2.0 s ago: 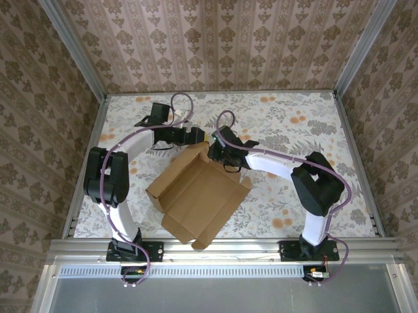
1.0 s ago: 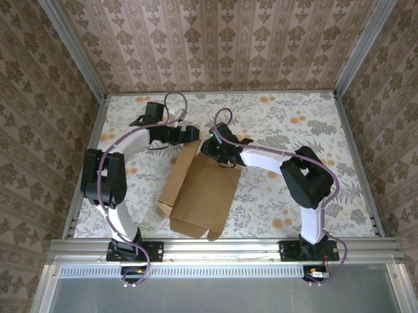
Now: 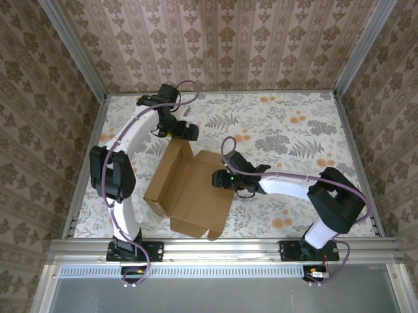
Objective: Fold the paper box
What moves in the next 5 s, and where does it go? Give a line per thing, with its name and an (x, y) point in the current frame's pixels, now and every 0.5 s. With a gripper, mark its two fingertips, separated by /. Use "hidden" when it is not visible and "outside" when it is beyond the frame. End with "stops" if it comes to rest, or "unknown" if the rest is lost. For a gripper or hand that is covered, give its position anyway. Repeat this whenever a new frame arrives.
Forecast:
brown cardboard box: (191, 188) (191, 188) (190, 188) (189, 188) (189, 188) (188, 188) (186, 188) (182, 186) stops
robot's left gripper: (174, 136)/(194, 139) (170, 140)/(188, 145) (173, 140)/(191, 144) (175, 141)/(188, 144) (177, 140)/(187, 144) (178, 140)/(188, 145) (177, 140)/(187, 144) (158, 141)/(168, 143) (149, 145)/(159, 144) stops
robot's right gripper: (214, 180)/(225, 182) (218, 190)/(224, 190) (220, 190)/(224, 191) (220, 190)/(224, 191) (219, 190)/(223, 191) (219, 190)/(222, 190) (218, 190)/(224, 191) (228, 187)/(238, 188) (226, 192)/(235, 194) (222, 192)/(231, 195) (220, 192)/(229, 194)

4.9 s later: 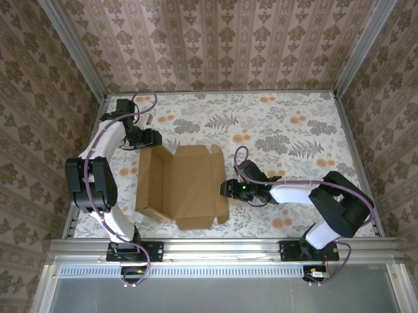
brown cardboard box: (182, 186) (182, 186) (184, 184) (191, 180) (202, 175) (213, 170) (217, 183) (219, 185) stops
robot's left gripper: (150, 145)/(160, 144) (151, 146)/(161, 144) (152, 146)/(161, 144) (158, 149)/(170, 145) (162, 129)/(174, 128) (173, 122)/(183, 128) (185, 132)/(192, 140) (189, 135)/(195, 142) (191, 137)/(196, 144) (192, 140)/(195, 144) (195, 145)/(198, 149)
robot's right gripper: (220, 192)/(229, 194) (216, 191)/(224, 193) (213, 186)/(218, 187) (223, 182)/(224, 182) (240, 167)/(241, 167) (238, 155)/(238, 155) (239, 160)/(240, 159) (240, 160)/(241, 159) stops

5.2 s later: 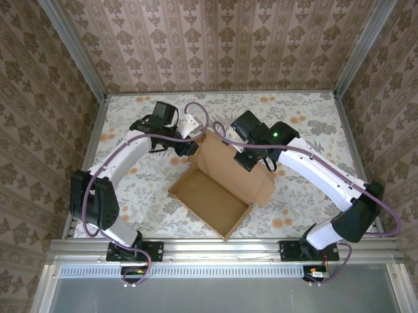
brown cardboard box: (221, 184) (221, 184) (221, 184) (221, 184) (221, 182) (222, 176) (223, 173) (223, 172) (223, 170) stops
robot's left gripper: (195, 145)/(198, 148) (196, 143)/(199, 146) (199, 144)/(201, 146) (199, 145)/(200, 146) (194, 147)/(195, 148) (186, 148)/(187, 148) stops
robot's right gripper: (242, 157)/(243, 156) (242, 157)/(243, 156) (243, 157)/(243, 156) (240, 157)/(244, 153) (256, 153)/(268, 146) (258, 173)/(265, 169) (264, 162)/(273, 158) (265, 153)/(275, 149) (263, 151)/(274, 147) (261, 150)/(274, 145) (264, 149)/(269, 147)

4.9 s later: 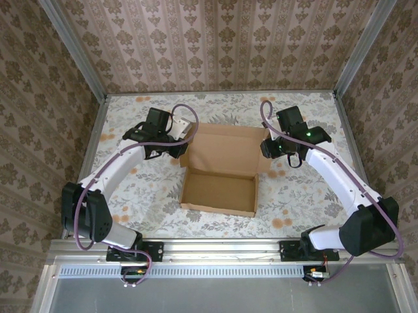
brown cardboard box: (223, 169) (224, 167) (224, 167) (224, 165) (224, 156) (222, 154) (222, 157) (222, 160) (221, 164) (222, 166) (222, 169)
robot's left gripper: (185, 147)/(186, 147) (187, 147)/(188, 147) (187, 148)/(188, 149) (187, 146)/(188, 147) (187, 132)/(188, 132) (186, 137)/(188, 137) (184, 145)/(186, 145) (184, 148)/(187, 147) (183, 149)/(186, 148) (184, 151)/(186, 150) (183, 158)/(187, 157)
robot's right gripper: (264, 149)/(270, 147) (264, 149)/(267, 148) (262, 150)/(266, 149) (263, 149)/(265, 149) (263, 135)/(263, 135) (258, 138)/(259, 138) (257, 142)/(258, 143) (257, 145)/(257, 145) (257, 146)/(257, 146) (257, 147)/(258, 147) (258, 150)/(258, 150)

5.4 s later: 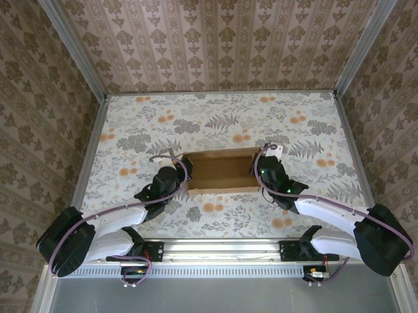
robot's left gripper: (183, 159)/(187, 158) (186, 163)/(190, 163) (184, 166)/(188, 165) (184, 167)/(188, 166) (182, 168)/(186, 167) (180, 169)/(187, 168) (183, 178)/(203, 185) (203, 161)/(216, 171) (189, 156)/(208, 156) (185, 165)/(204, 164) (188, 175)/(205, 174)
robot's right gripper: (258, 154)/(259, 154) (262, 162)/(265, 162) (261, 174)/(271, 175) (253, 197)/(265, 195) (237, 201)/(242, 196) (238, 163)/(248, 161) (236, 168)/(246, 168) (235, 170)/(246, 170) (236, 171)/(246, 172) (237, 176)/(248, 176) (238, 182)/(249, 182)

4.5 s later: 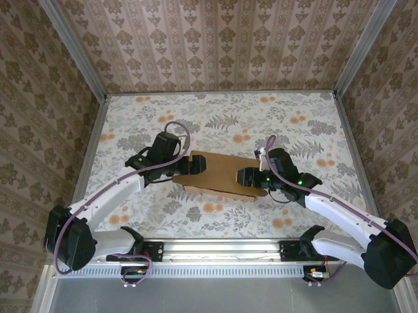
robot's left gripper: (185, 165)/(204, 165) (188, 175)/(206, 175) (190, 178)/(209, 178) (197, 180)/(214, 182) (193, 178)/(212, 180) (185, 176)/(202, 177) (192, 180)/(208, 180) (193, 178)/(209, 178) (182, 177)/(200, 177) (173, 182)/(192, 181) (177, 186)/(196, 185)
robot's right gripper: (237, 176)/(248, 176) (238, 182)/(249, 182) (241, 187)/(252, 187) (241, 187)/(253, 187) (240, 185)/(259, 186) (247, 175)/(267, 176) (242, 185)/(261, 186) (238, 188)/(258, 189) (245, 187)/(265, 189) (250, 189)/(270, 193) (247, 190)/(267, 194)

